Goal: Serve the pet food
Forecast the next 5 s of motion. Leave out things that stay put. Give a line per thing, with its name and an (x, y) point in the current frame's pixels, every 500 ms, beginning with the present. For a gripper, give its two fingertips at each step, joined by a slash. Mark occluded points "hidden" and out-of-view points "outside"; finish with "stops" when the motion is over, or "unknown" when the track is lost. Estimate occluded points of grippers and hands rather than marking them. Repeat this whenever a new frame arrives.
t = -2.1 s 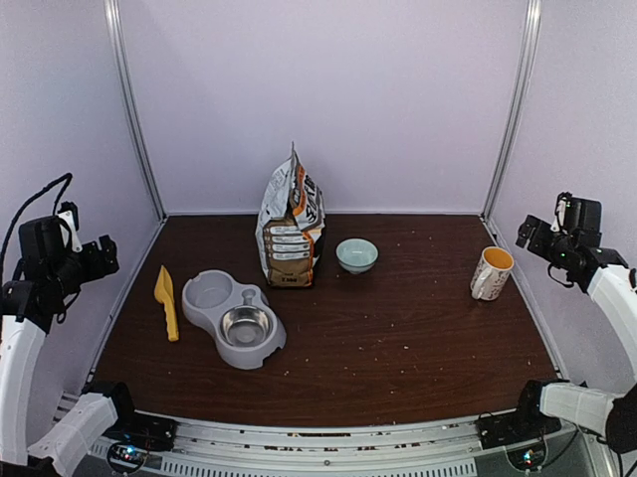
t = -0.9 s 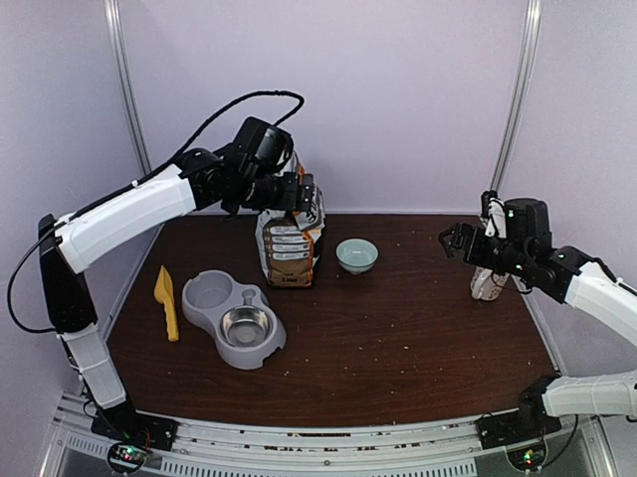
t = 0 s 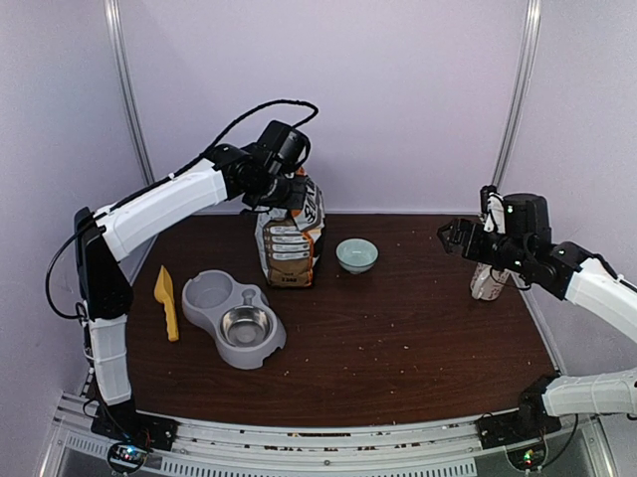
pet food bag: (291, 228) (292, 233) (314, 265) (340, 290) (354, 300) stops
left gripper: (300, 193)/(293, 195) (301, 199)/(296, 201) (335, 235)/(330, 238) (372, 262)/(364, 268) (393, 257)/(382, 268) (375, 239)/(368, 247) (356, 221)/(355, 226) (350, 214)/(350, 219) stops
right gripper: (439, 231)/(445, 246) (437, 225)/(444, 241) (430, 225)/(439, 242) (421, 225)/(433, 242) (412, 227)/(424, 242) (398, 236)/(406, 246) (384, 244)/(388, 251) (378, 247)/(380, 252) (376, 247)/(378, 252) stops

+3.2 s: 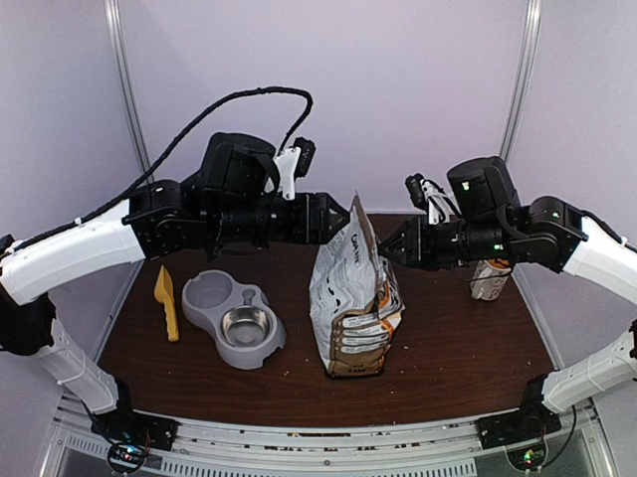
right gripper: (379, 247)/(381, 252) (377, 247)/(379, 252) (376, 247)/(377, 252) (374, 246)/(376, 251) (372, 246)/(374, 251) (370, 245)/(372, 250) (368, 245)/(370, 250) (366, 244)/(368, 249) (364, 244)/(366, 249) stops

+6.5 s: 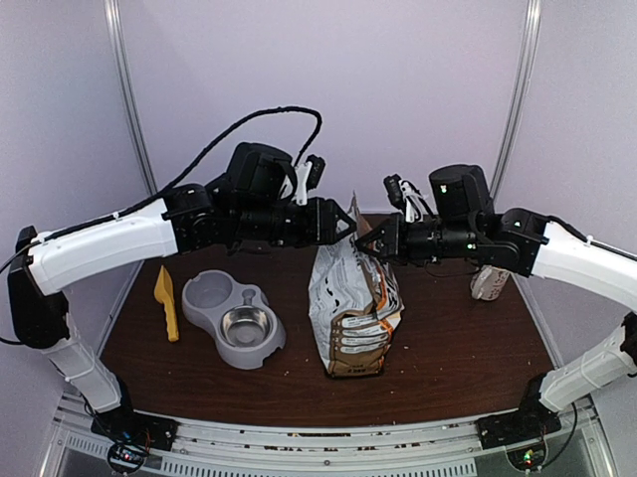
left gripper: (355, 224)/(355, 229) (360, 225)/(360, 230) (366, 227)/(365, 232) (371, 228)/(370, 233) (376, 230)/(375, 235) (379, 232)/(377, 237) (379, 236)/(377, 240) (377, 238)/(376, 242) (374, 239)/(373, 243) (366, 240)/(365, 244) (358, 243)/(357, 248)
right gripper: (355, 241)/(357, 246) (360, 241)/(362, 246) (364, 241)/(366, 246) (369, 241)/(370, 246) (373, 241)/(374, 246) (376, 242)/(376, 246) (376, 243)/(377, 247) (376, 244)/(377, 248) (376, 244)/(377, 248) (374, 245)/(375, 249) (364, 244)/(365, 249)

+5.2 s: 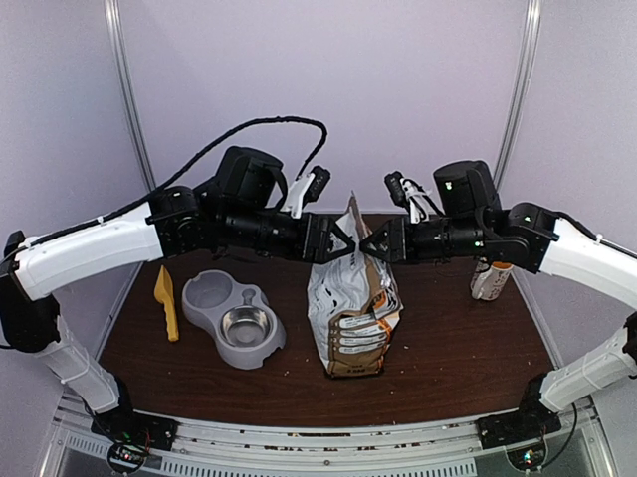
left gripper: (354, 244)/(353, 249) (357, 247)/(356, 252) (359, 249)/(358, 254) (362, 251)/(361, 256) (364, 253)/(363, 258) (367, 255)/(366, 260) (369, 257)/(368, 262) (372, 259)/(371, 264) (374, 262)/(373, 267) stops

